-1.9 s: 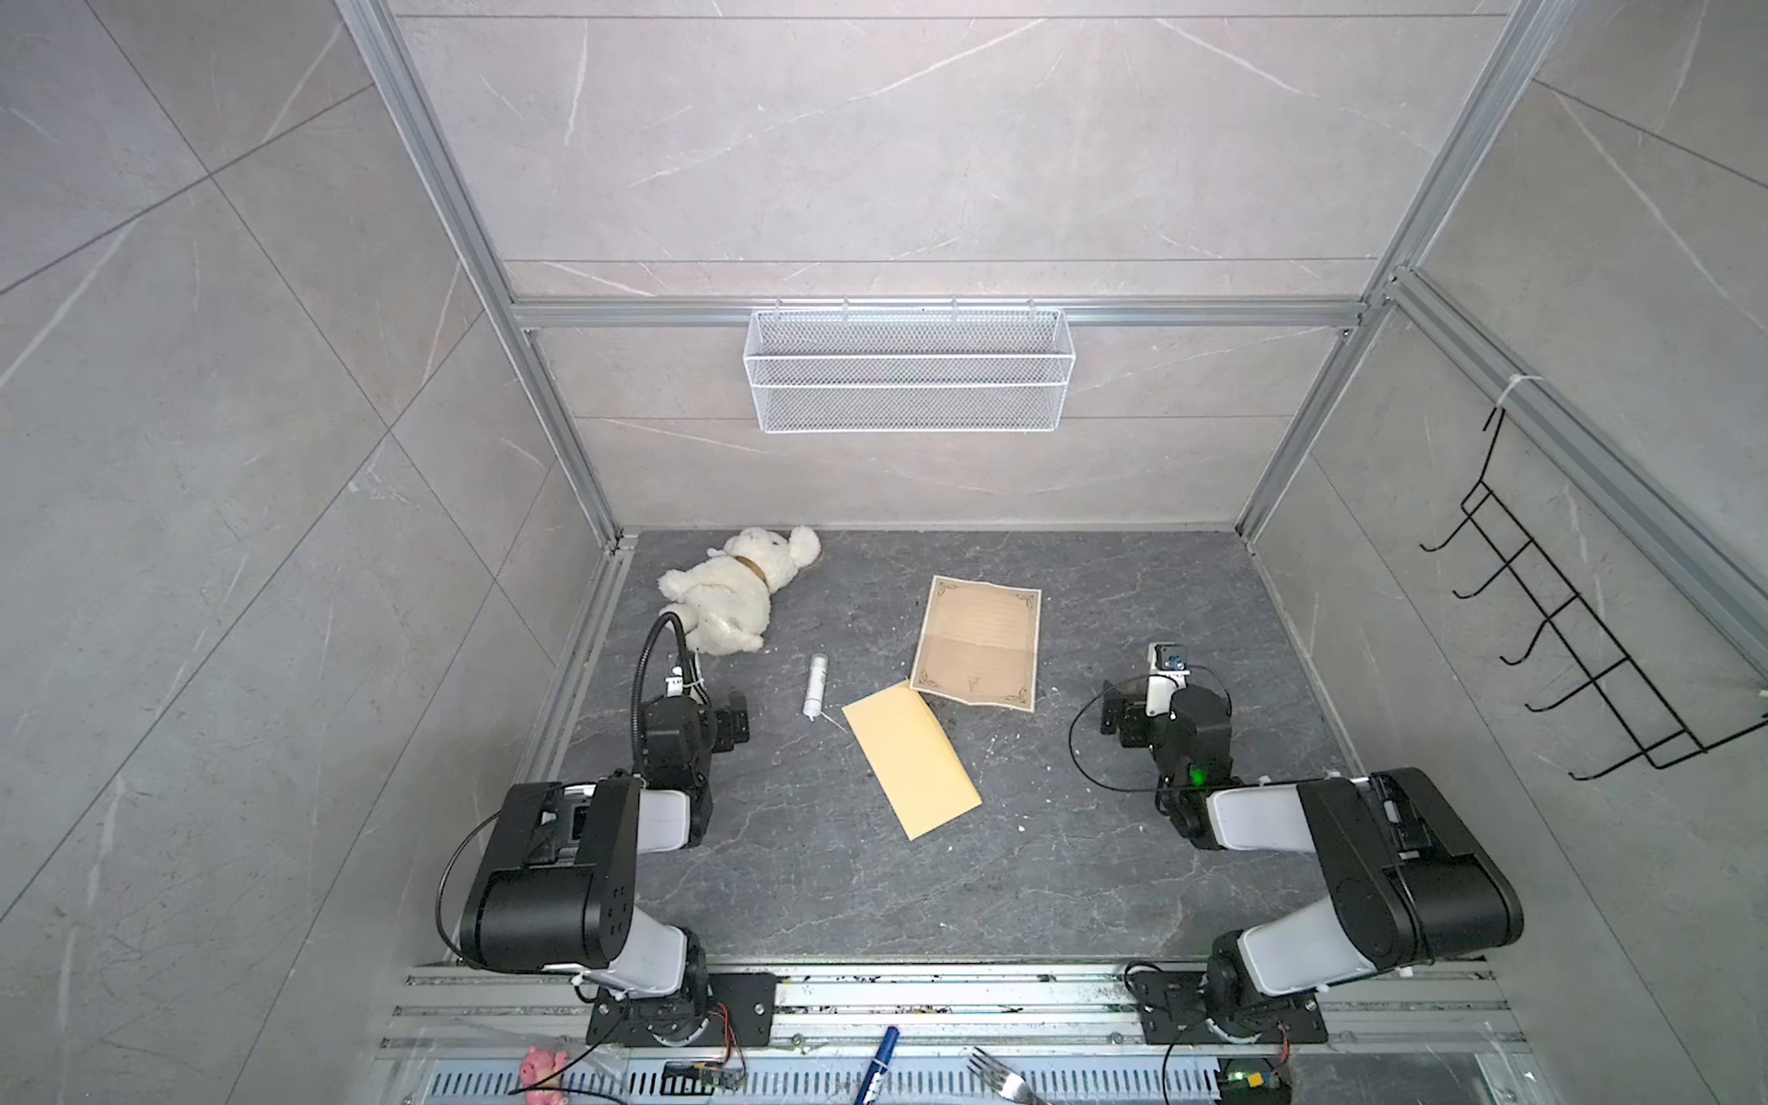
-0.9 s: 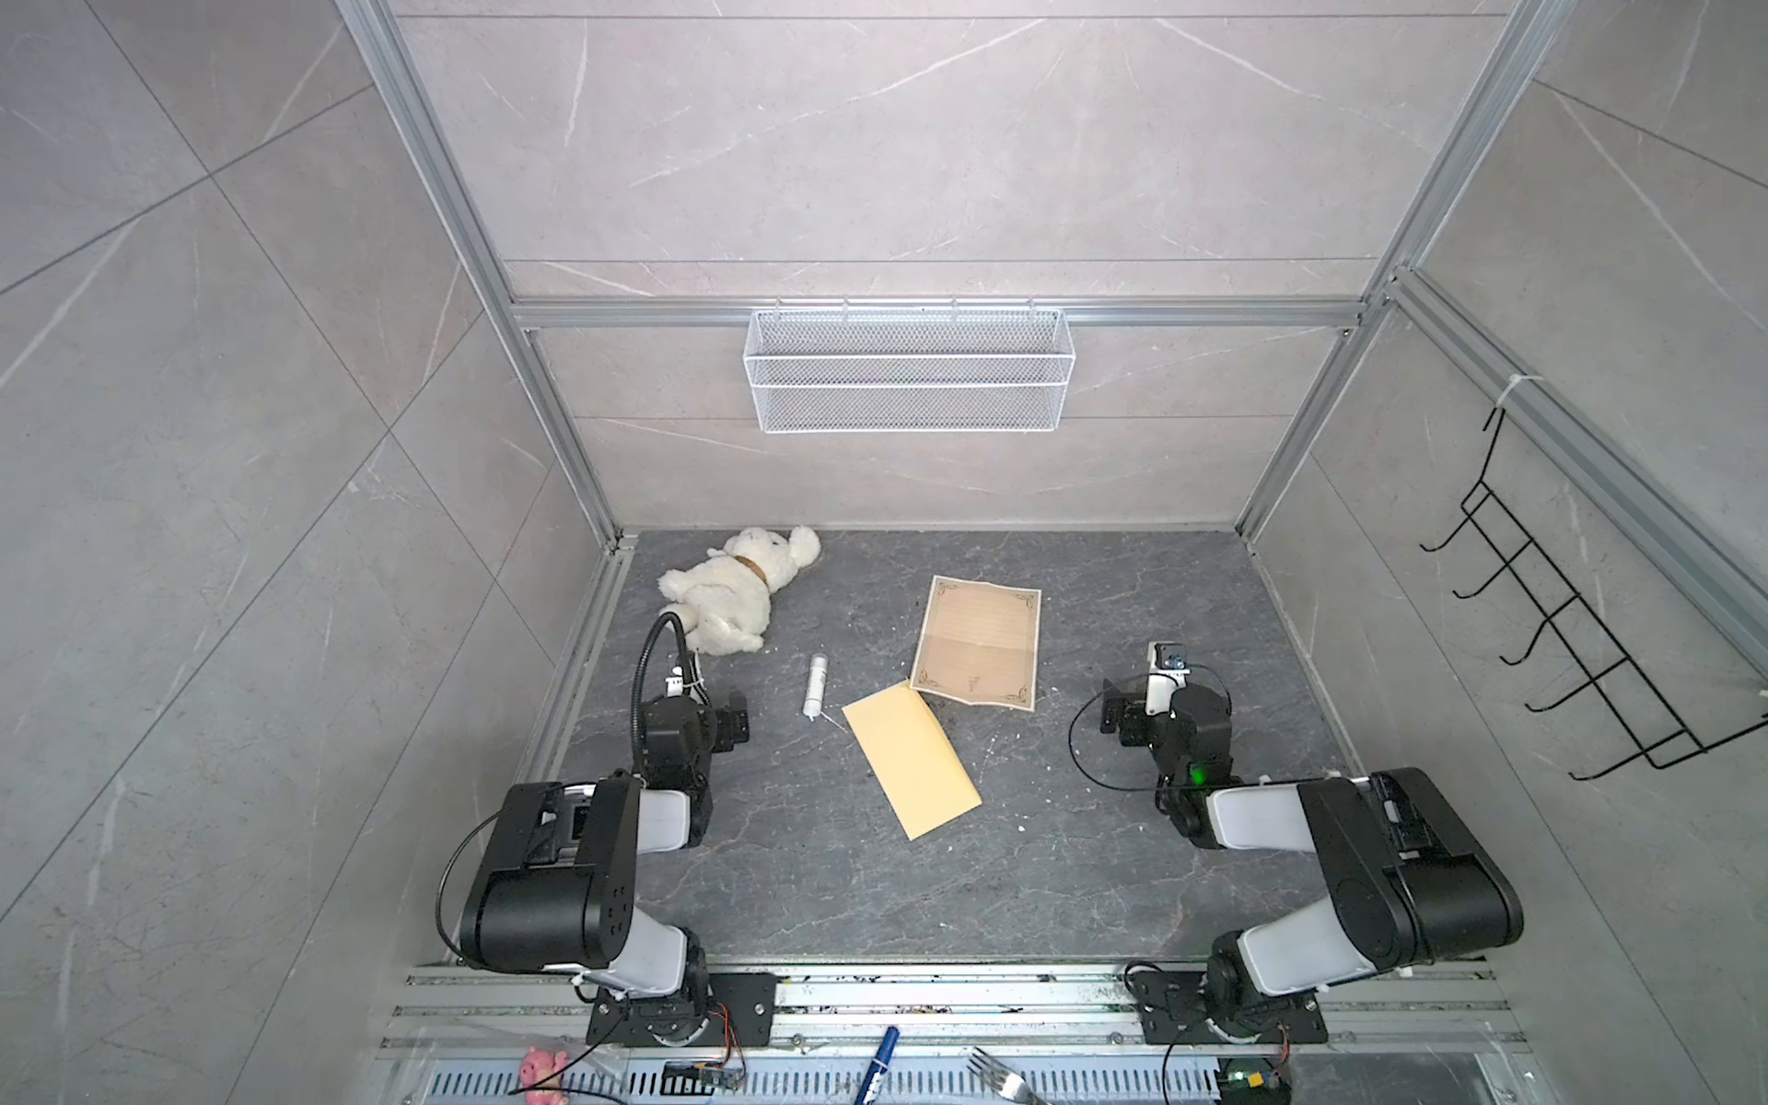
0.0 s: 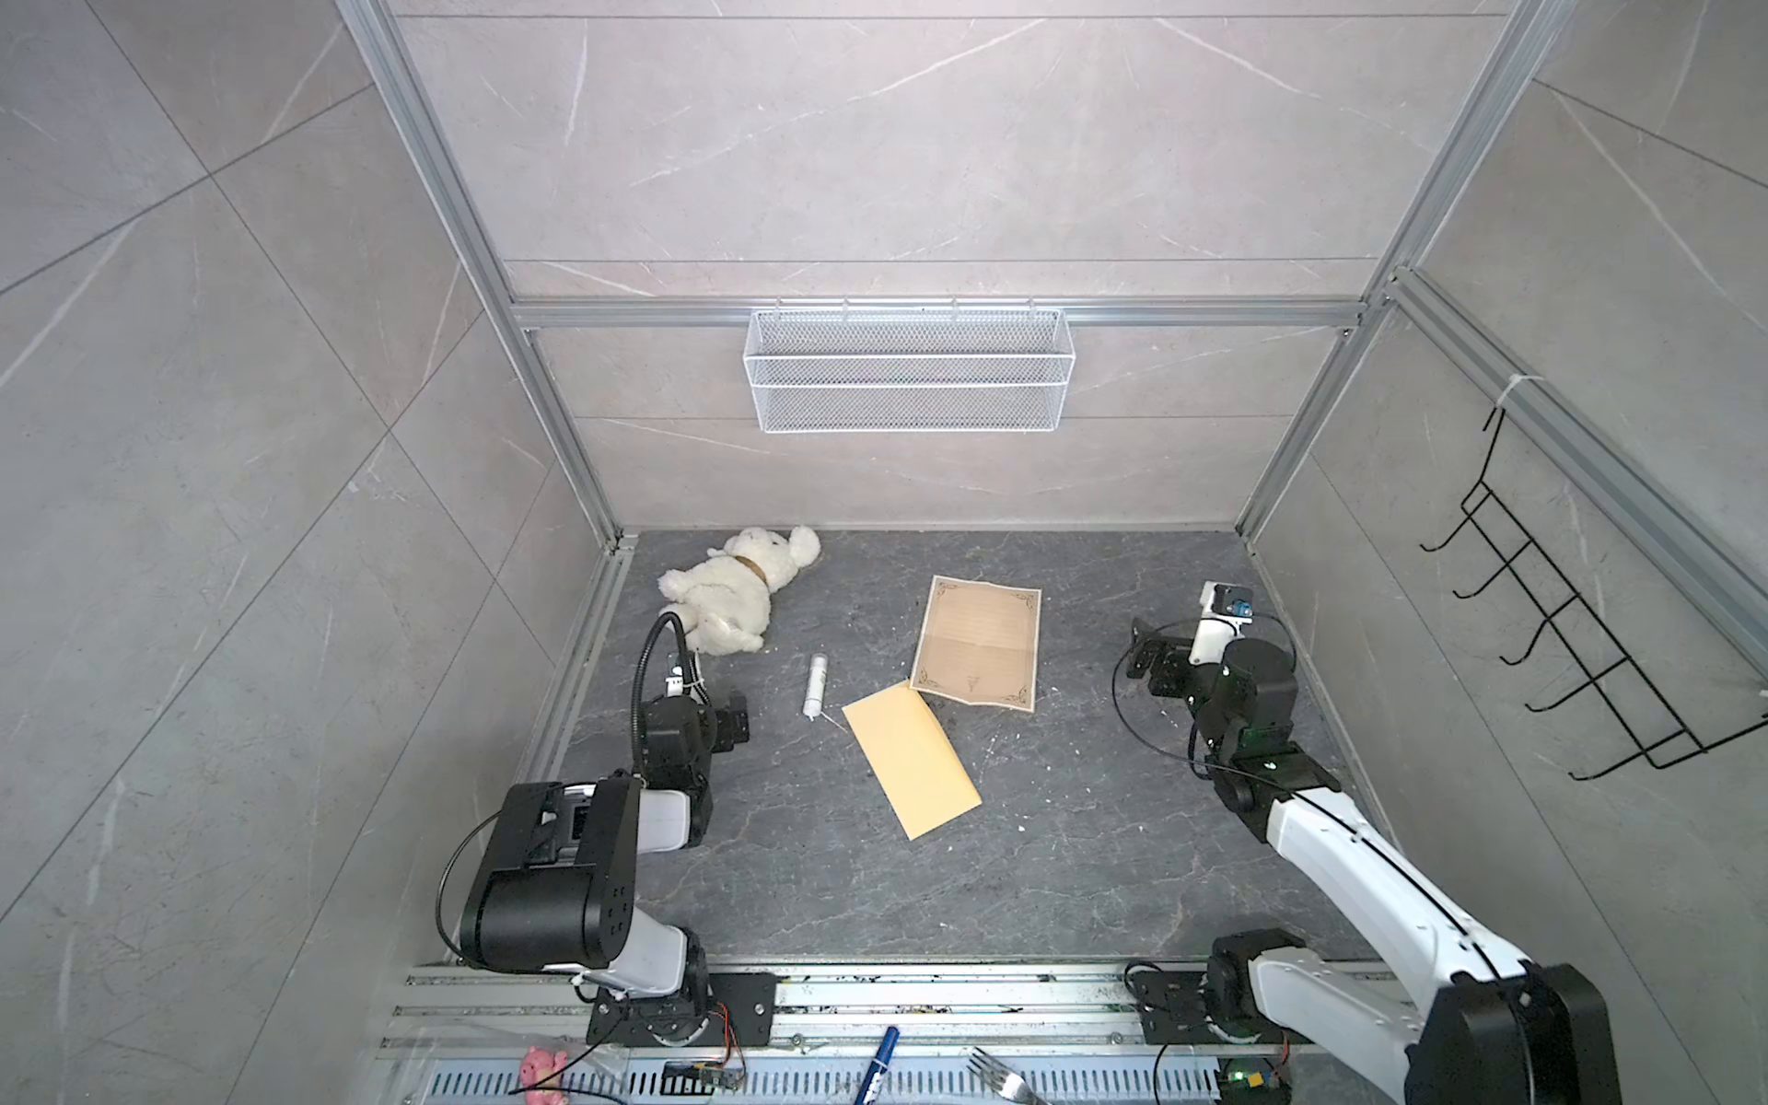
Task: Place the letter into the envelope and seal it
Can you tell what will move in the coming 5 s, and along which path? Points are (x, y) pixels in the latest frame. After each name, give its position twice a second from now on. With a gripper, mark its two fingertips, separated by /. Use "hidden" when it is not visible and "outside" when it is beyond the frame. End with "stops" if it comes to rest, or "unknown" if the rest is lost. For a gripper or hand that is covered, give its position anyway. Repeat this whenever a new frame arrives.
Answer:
robot's left gripper: (664, 699)/(731, 692) (663, 699)/(731, 692) (660, 699)/(728, 691) (641, 678)/(709, 648) (741, 677)/(797, 664) (754, 685)/(813, 694) stops
robot's right gripper: (1135, 622)/(1206, 629) (1136, 630)/(1201, 641) (1131, 655)/(1193, 666) (1112, 651)/(1169, 660) (1090, 653)/(1128, 683) (1079, 673)/(1113, 711) (1063, 679)/(1093, 721) (1034, 673)/(1060, 715) (1020, 672)/(1040, 711) (1013, 672)/(1025, 703) (1009, 664)/(1014, 683)

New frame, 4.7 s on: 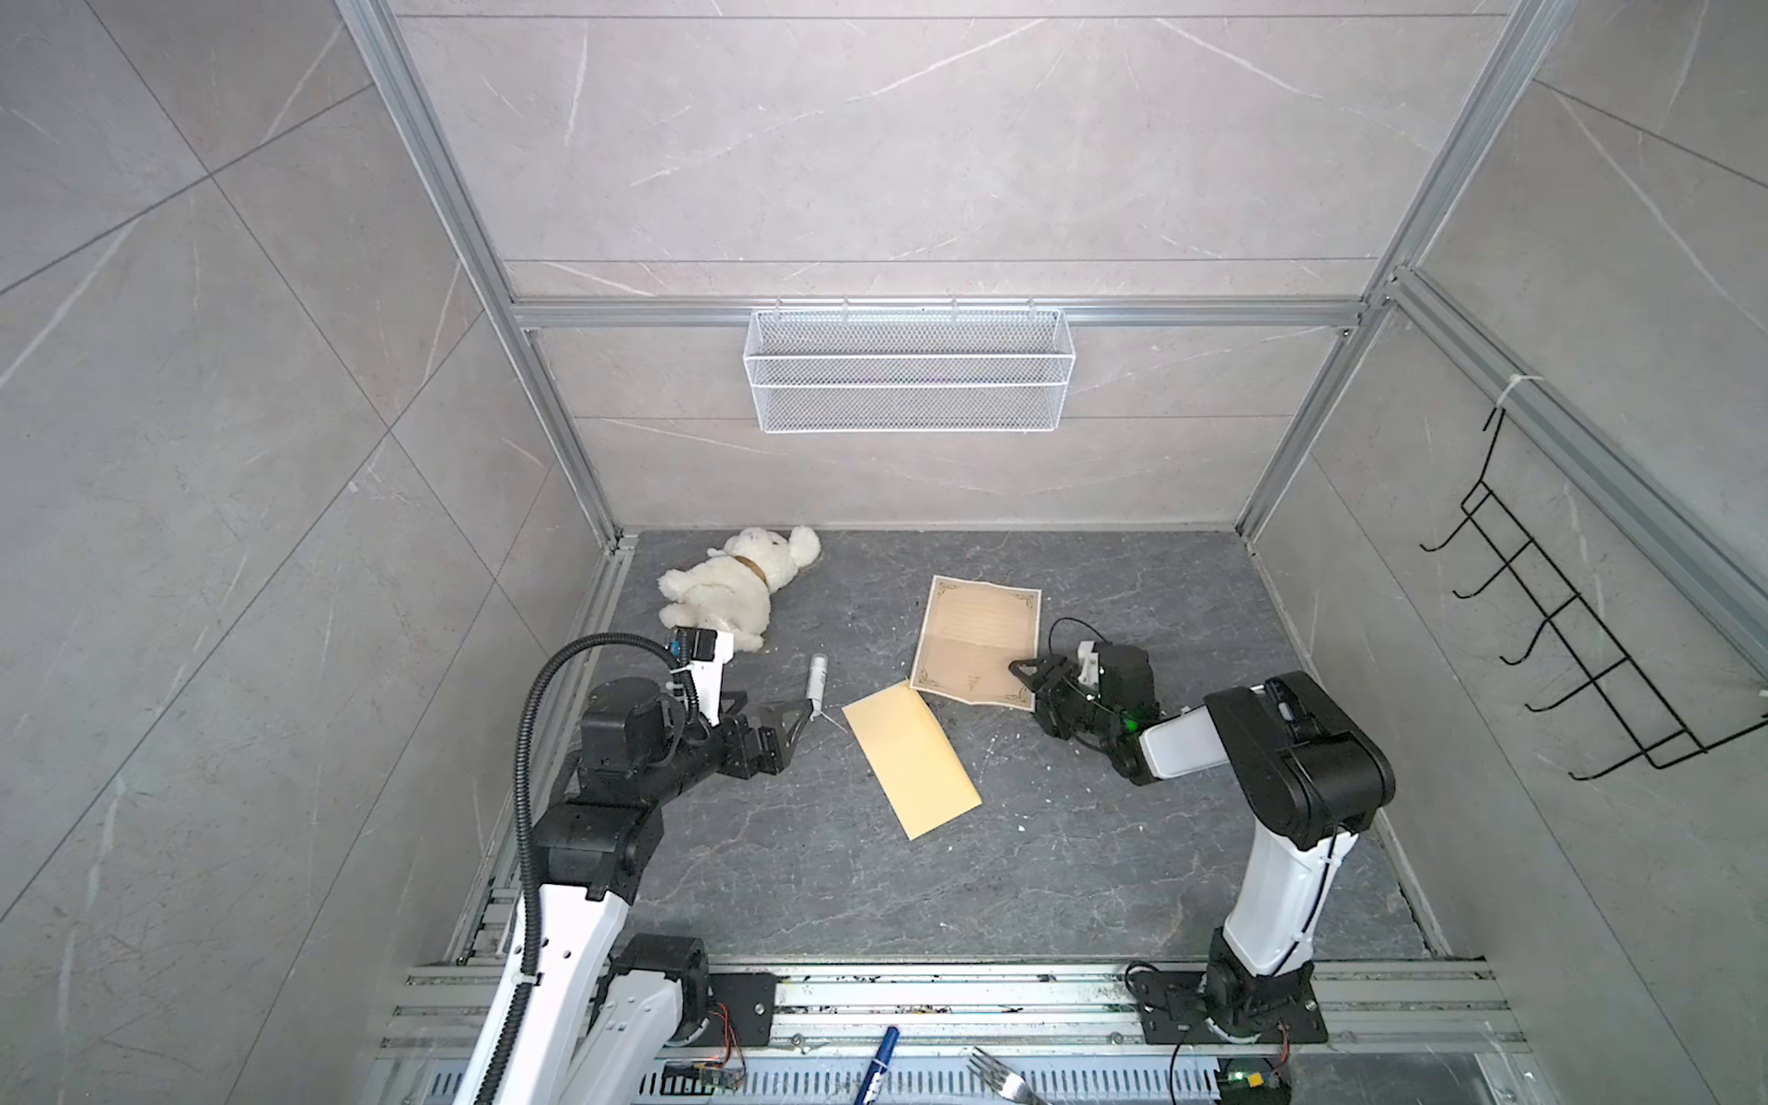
beige letter paper: (978, 644) (983, 633) (989, 622) (995, 626) (1002, 630) (990, 647) (952, 685) (914, 722) (909, 760) stops
robot's left gripper: (747, 697)/(808, 706) (747, 697)/(808, 706) (747, 697)/(808, 706) (759, 685)/(817, 704) (763, 678)/(820, 696) (779, 649)/(830, 669) (817, 639)/(858, 659) (858, 667)/(892, 704) (867, 682)/(899, 727) (881, 704)/(896, 730) (889, 722)/(890, 723)
robot's right gripper: (1011, 666)/(1021, 695) (1011, 671)/(1014, 678) (1017, 627)/(1017, 628) (1022, 578)/(1023, 577) (1040, 636)/(1041, 635) (1047, 646)/(1048, 645) (1016, 676)/(1017, 674) (957, 700)/(958, 699) (926, 724)/(927, 722) (917, 724)/(917, 722) (918, 721)/(927, 695)

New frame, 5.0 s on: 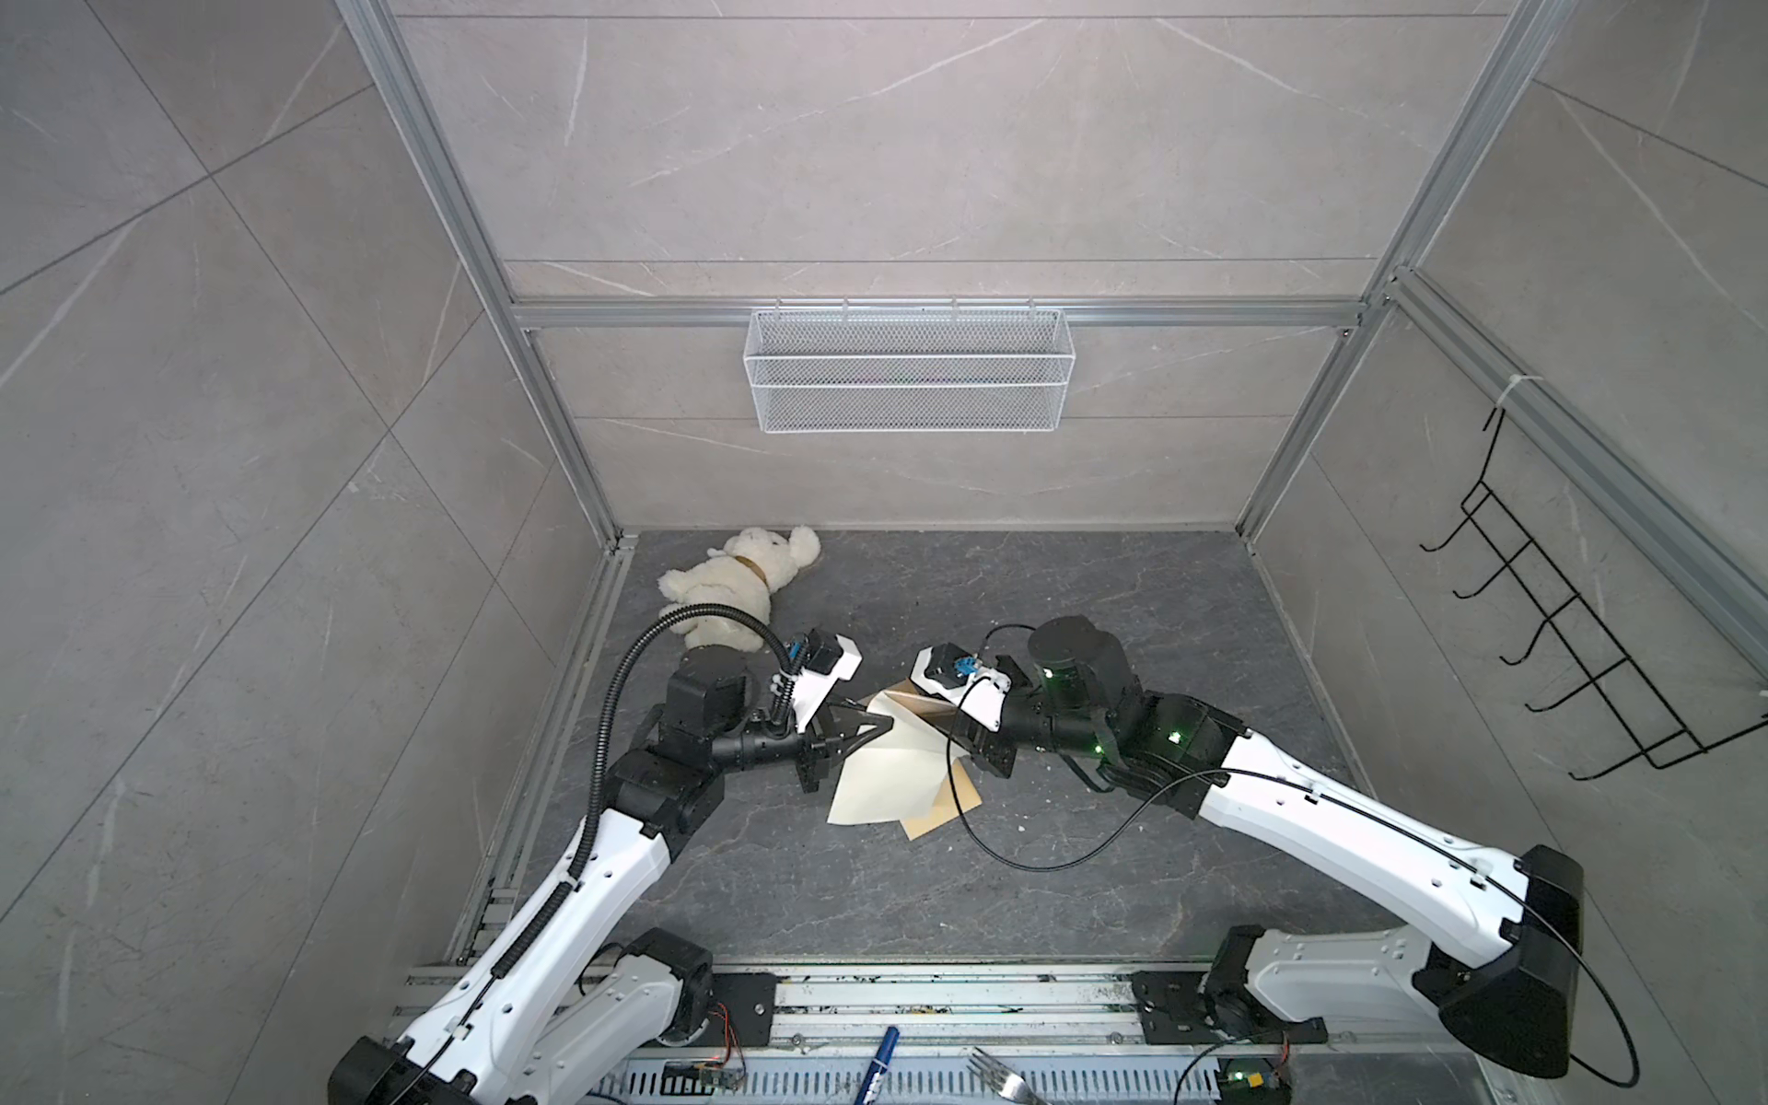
beige letter paper: (898, 760) (895, 772) (892, 782) (894, 787) (898, 765) (904, 742) (910, 730) (915, 723) (920, 732) (925, 740) (918, 750)
robot's left gripper: (889, 722)/(890, 723) (884, 735)/(884, 736) (885, 753)/(885, 754) (886, 754)/(887, 756) (883, 740)/(889, 762) (884, 746)/(885, 747) (883, 743)/(883, 745) (883, 742)/(884, 743) stops
robot's right gripper: (918, 721)/(927, 695) (950, 746)/(969, 670) (903, 749)/(908, 697) (896, 741)/(896, 739) (907, 717)/(908, 715) (916, 693)/(917, 691) (929, 680)/(929, 677) (928, 683)/(929, 681) (922, 698)/(925, 688) (934, 762)/(944, 685) (936, 765)/(947, 681)

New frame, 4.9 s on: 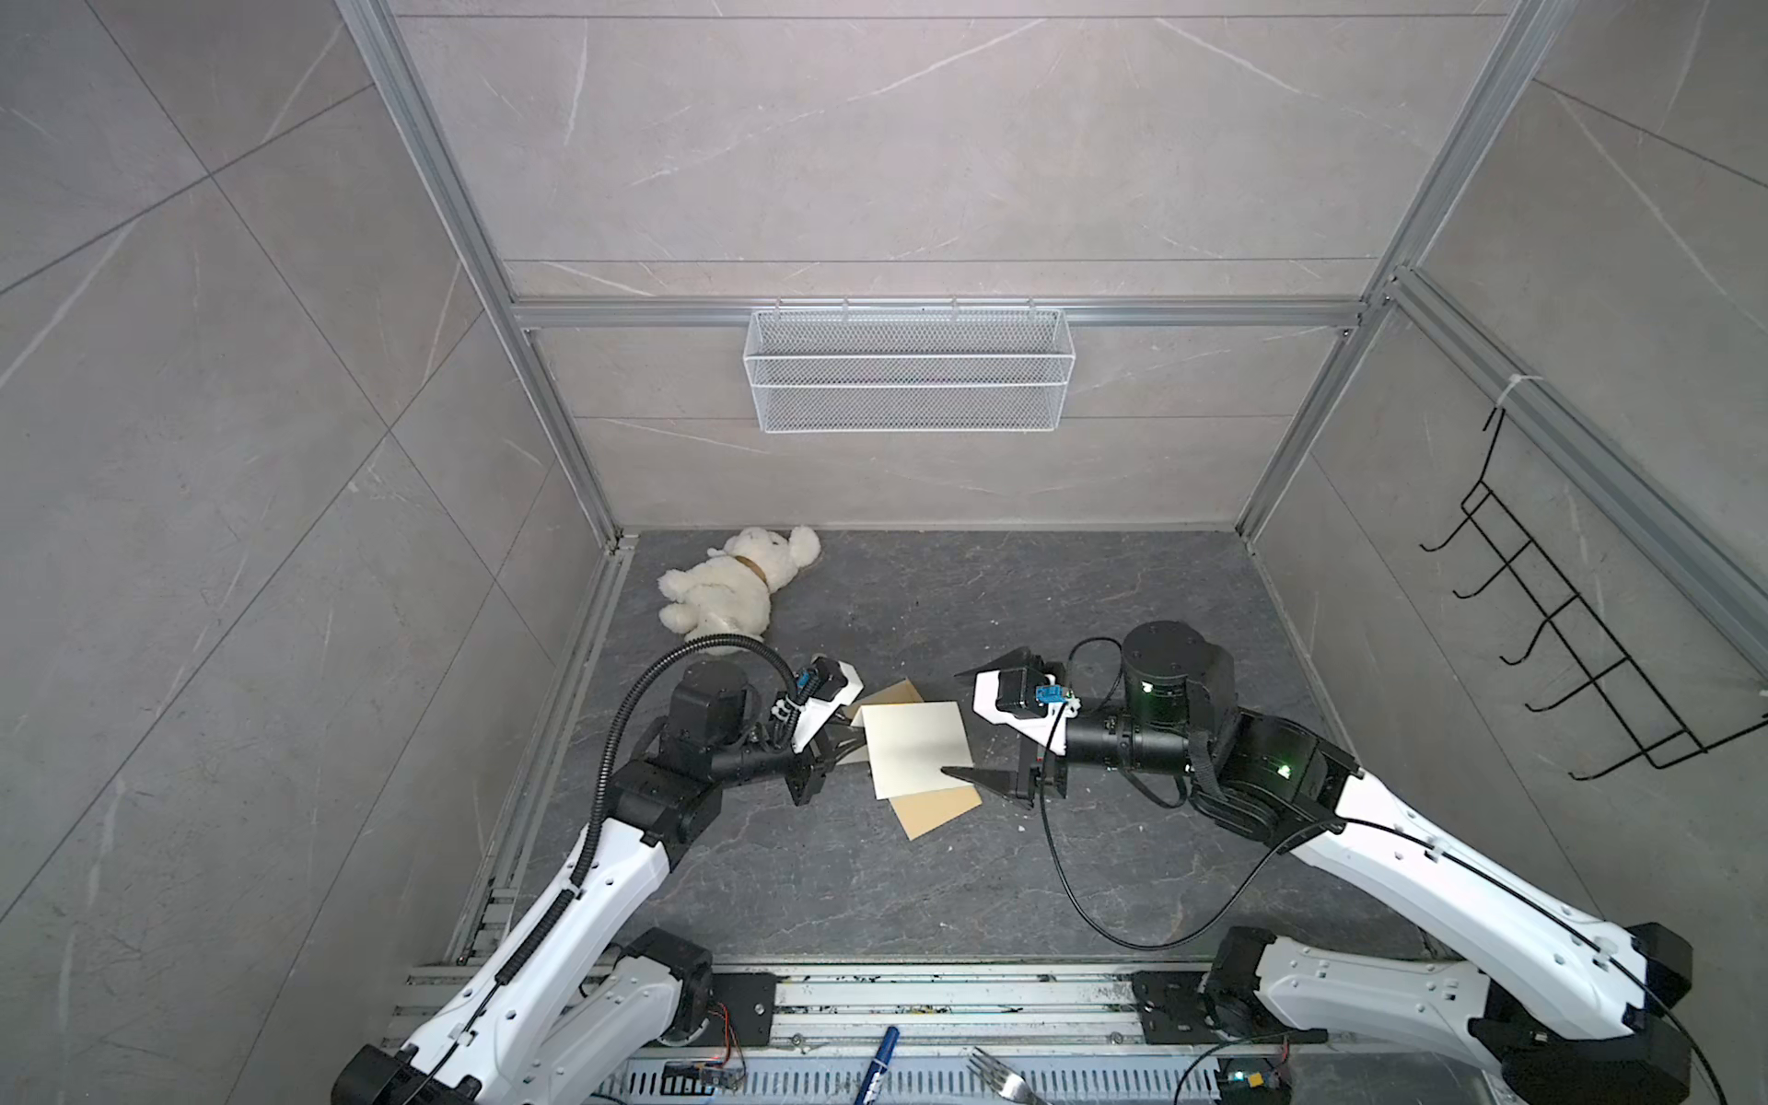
robot's left gripper: (872, 733)/(873, 734) (876, 737)/(877, 738) (880, 738)/(880, 740) (881, 738)/(881, 740) (873, 721)/(885, 756) (876, 725)/(890, 784) (882, 738)/(890, 775) (886, 757)/(886, 759) stops
robot's right gripper: (943, 768)/(954, 682) (908, 730)/(918, 664) (881, 730)/(881, 690) (877, 727)/(877, 721) (900, 723)/(900, 721) (917, 734)/(917, 732) (899, 753)/(899, 751) (889, 764)/(889, 762) (888, 763)/(888, 761) (887, 764)/(887, 757) (899, 751)/(899, 746)

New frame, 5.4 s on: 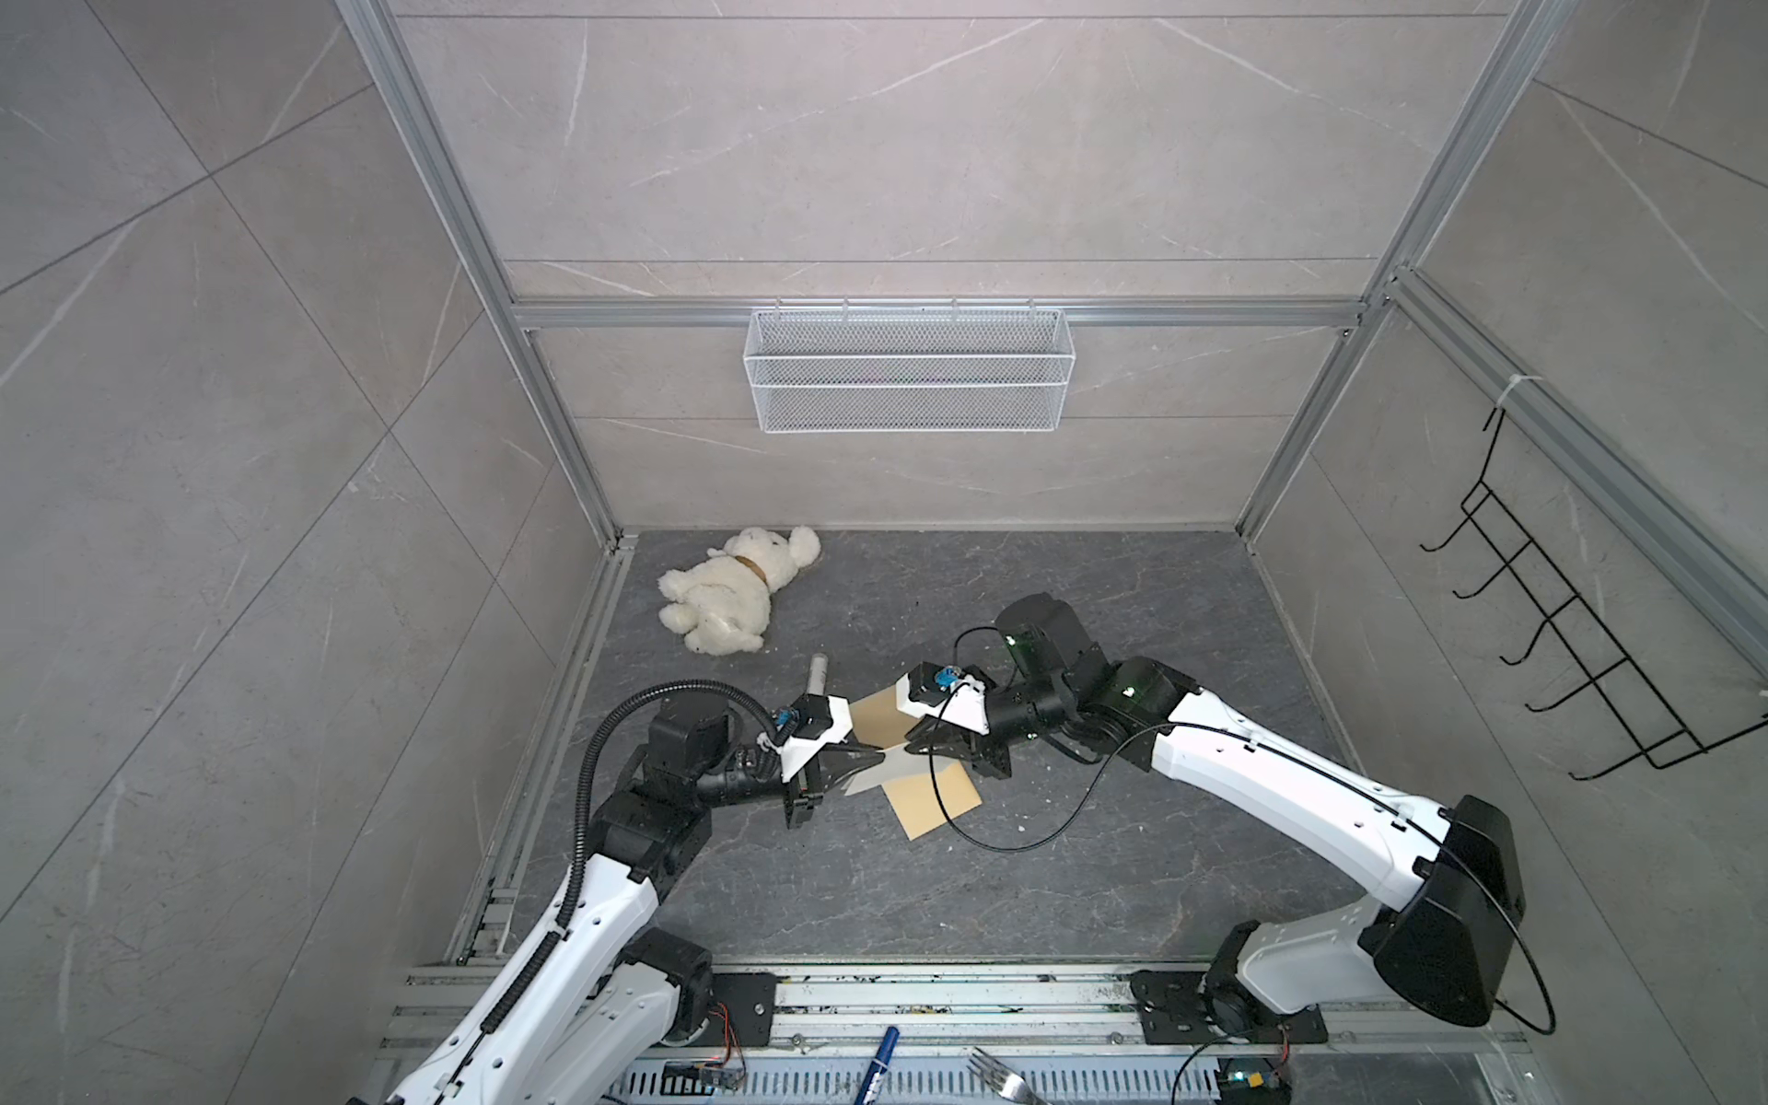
beige letter paper: (901, 765) (901, 765) (901, 765) (901, 762) (917, 740) (929, 759) (933, 765) (936, 756) (943, 686) (945, 657) (945, 644)
robot's left gripper: (882, 755)/(882, 757) (881, 757)/(881, 759) (880, 758)/(881, 760) (880, 758)/(881, 760) (862, 707)/(883, 753) (886, 703)/(901, 763) (907, 740)/(911, 773) (919, 752)/(919, 753) (926, 677)/(926, 677) (916, 646)/(917, 647) (915, 637)/(916, 638)
robot's right gripper: (908, 750)/(908, 740) (919, 752)/(919, 745) (939, 749)/(939, 745) (953, 746)/(953, 743) (968, 741)/(968, 739) (971, 756)/(971, 754) (968, 762)/(969, 760) (970, 758)/(975, 729) (974, 719)/(1026, 665) (997, 653)/(1027, 647) (965, 643)/(967, 649)

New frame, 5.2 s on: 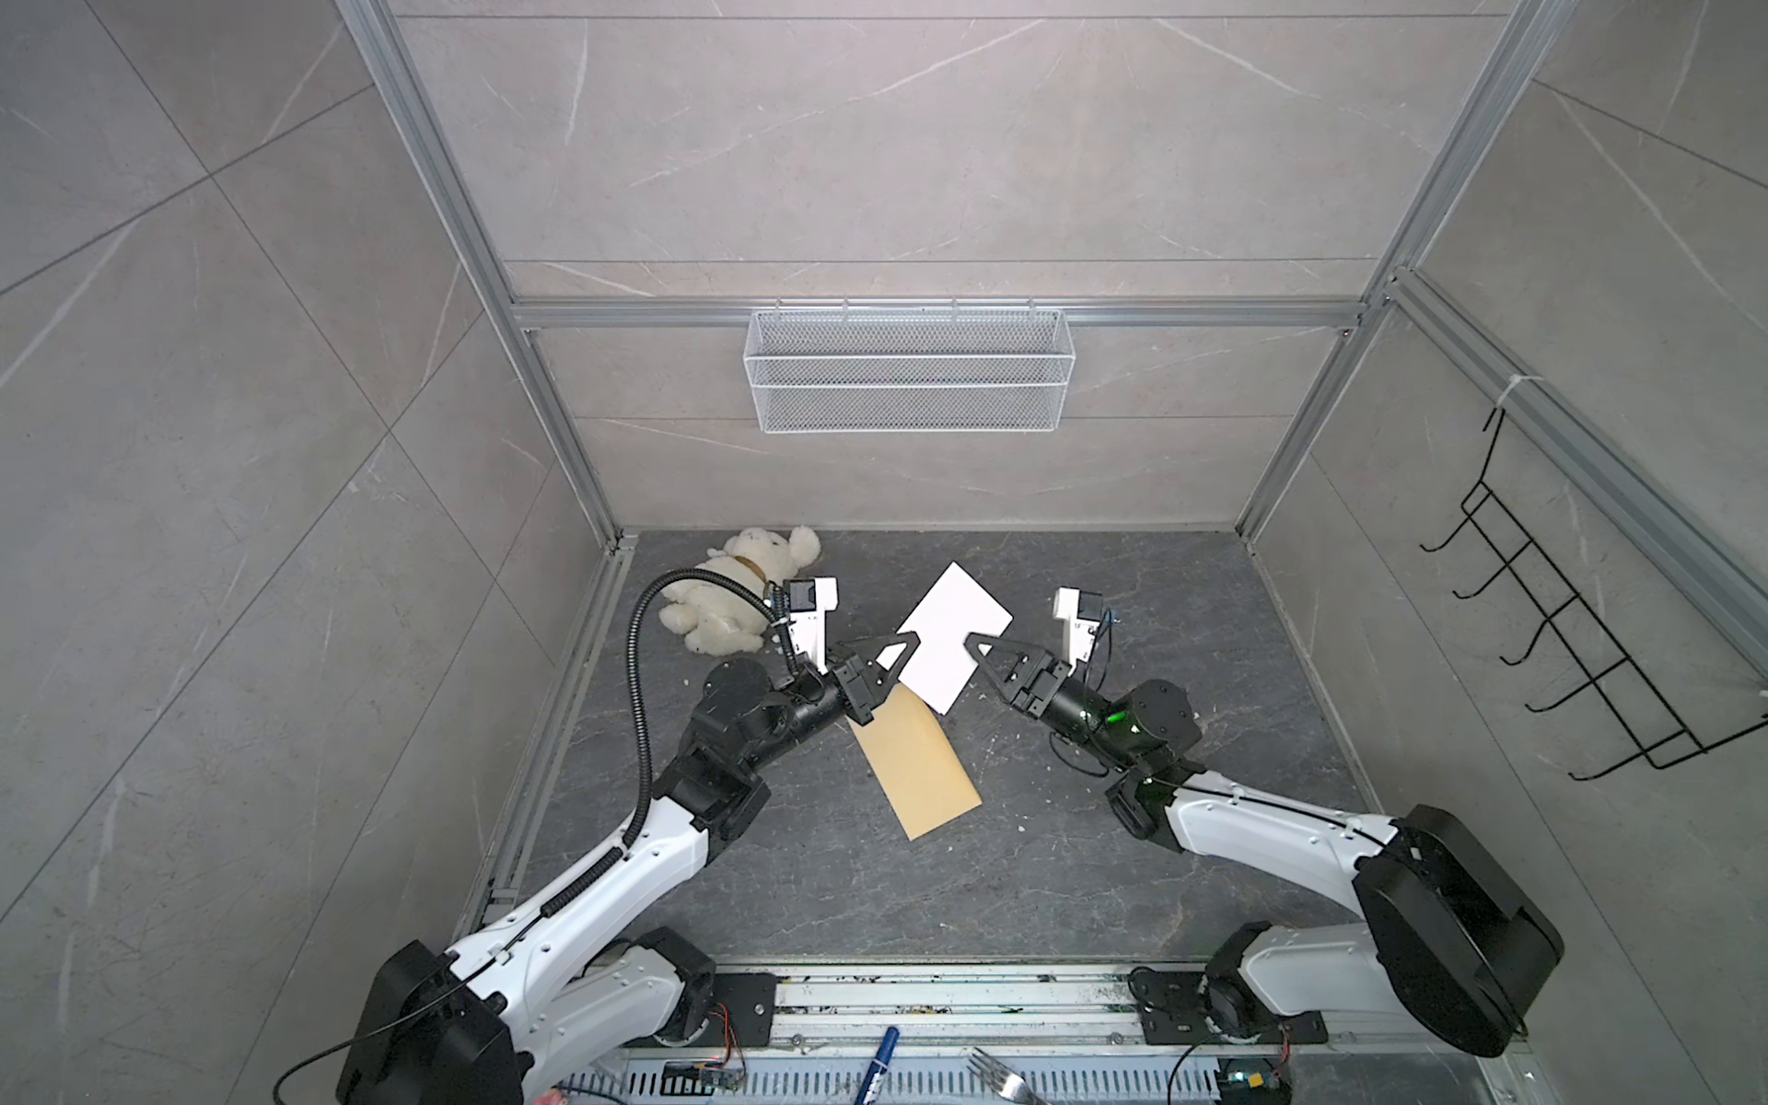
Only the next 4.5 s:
beige letter paper: (945, 638) (950, 641) (939, 691) (928, 696) (843, 671) (787, 677) (800, 680) (813, 684) (839, 685) (876, 685)
yellow envelope: (912, 757) (912, 757) (912, 757) (912, 757) (912, 757) (912, 757) (927, 749) (941, 741) (950, 732) (953, 724)
robot's left gripper: (916, 637)/(917, 637) (908, 645)/(932, 657) (912, 669)/(935, 698) (922, 684)/(923, 685) (839, 668)/(841, 668) (786, 669)/(787, 669) (791, 679)/(792, 679) (797, 681)/(799, 681) (837, 671)/(838, 671) (868, 676)/(869, 675)
robot's right gripper: (967, 638)/(966, 640) (970, 642)/(970, 642) (957, 685)/(957, 684) (954, 692)/(963, 679) (949, 689)/(991, 672) (911, 721)/(952, 698) (925, 730)/(946, 718) (946, 724)/(948, 724) (991, 697)/(992, 697) (994, 705)/(996, 705)

